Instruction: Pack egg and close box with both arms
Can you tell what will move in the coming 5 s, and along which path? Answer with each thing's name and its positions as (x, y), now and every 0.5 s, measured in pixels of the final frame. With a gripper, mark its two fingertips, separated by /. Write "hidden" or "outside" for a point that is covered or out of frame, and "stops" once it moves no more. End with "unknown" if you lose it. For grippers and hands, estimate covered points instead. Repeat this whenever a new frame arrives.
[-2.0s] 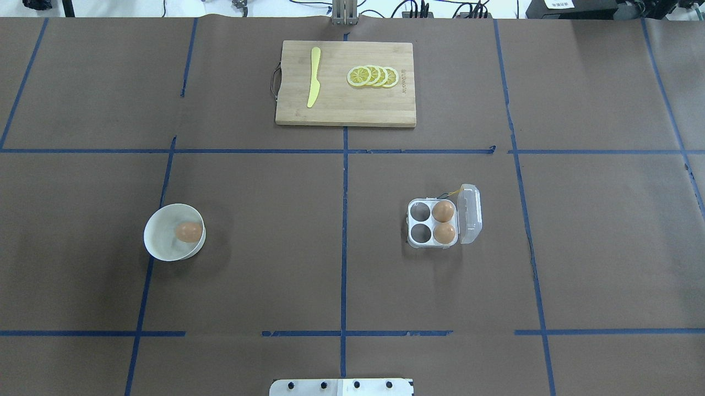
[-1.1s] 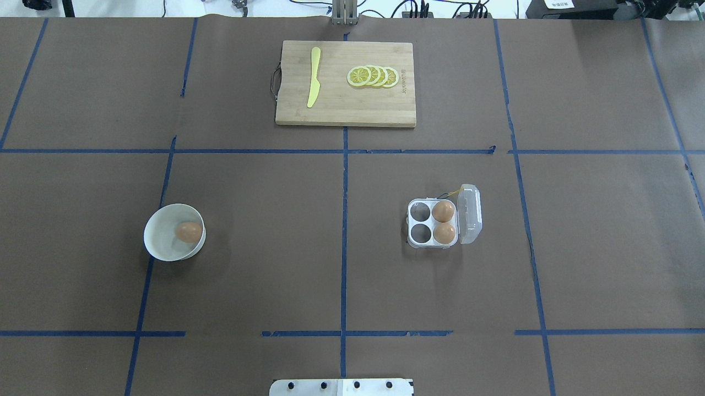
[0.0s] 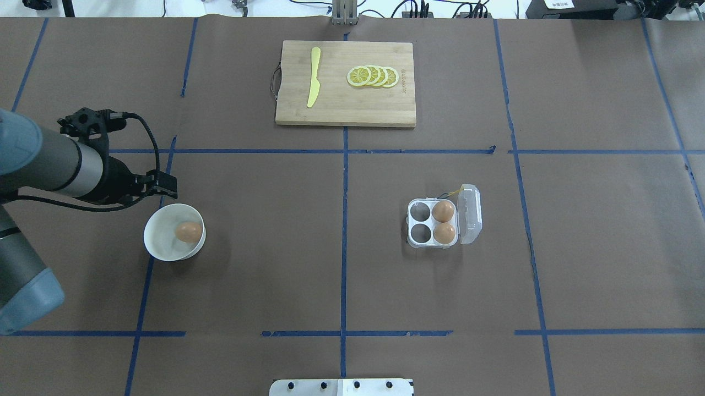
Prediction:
robot's left gripper: (134, 200)/(175, 194) (151, 210)/(191, 205) (156, 225)/(195, 220) (159, 232)/(198, 228) (158, 233)/(197, 230) (160, 235)/(197, 232) (162, 237)/(198, 234) (166, 236)/(200, 234) (167, 236)/(202, 234) (167, 236)/(200, 233) (167, 232)/(196, 230)

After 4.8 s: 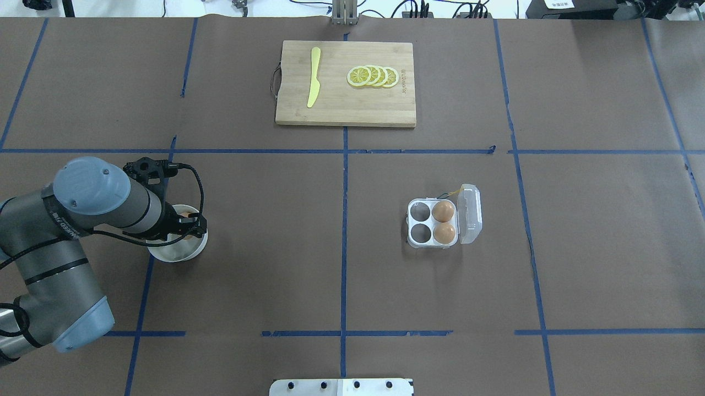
brown egg: (187, 223) (183, 225) (182, 225) (181, 223) (234, 201) (286, 180) (343, 188) (401, 203) (428, 209) (422, 233) (422, 233)
robot's left gripper: (167, 235)/(198, 233) (166, 230)/(195, 227) (171, 228)/(194, 226) (169, 224)/(190, 222) (156, 219)/(180, 216) (262, 178)/(284, 175) (362, 185)/(381, 183) (413, 209)/(433, 208) (420, 213)/(440, 212) (407, 205)/(446, 203) (373, 181)/(412, 177)

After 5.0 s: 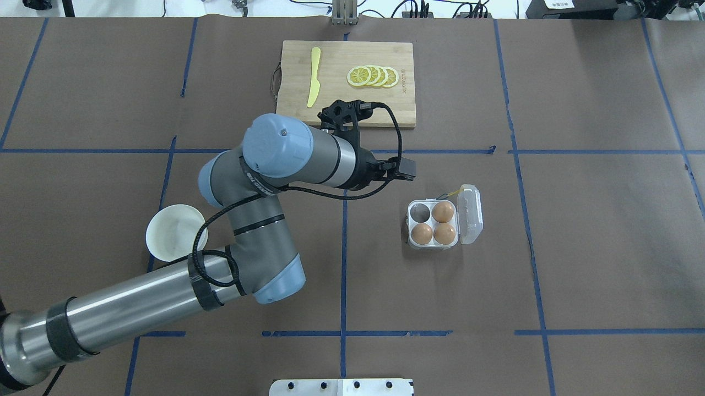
robot's left gripper: (368, 179)/(408, 175) (281, 141)/(323, 139) (193, 80)/(239, 81) (165, 65)/(211, 68) (146, 71)/(191, 77) (112, 82)/(156, 91) (46, 79)/(91, 94) outside outside outside outside
robot's right gripper: (700, 137)/outside (591, 157)/(624, 167) (539, 199)/(541, 199) (478, 214)/(478, 214) (396, 202)/(396, 202) (353, 183)/(374, 186) (422, 144)/(466, 147) (531, 141)/(576, 131) (665, 126)/outside outside outside

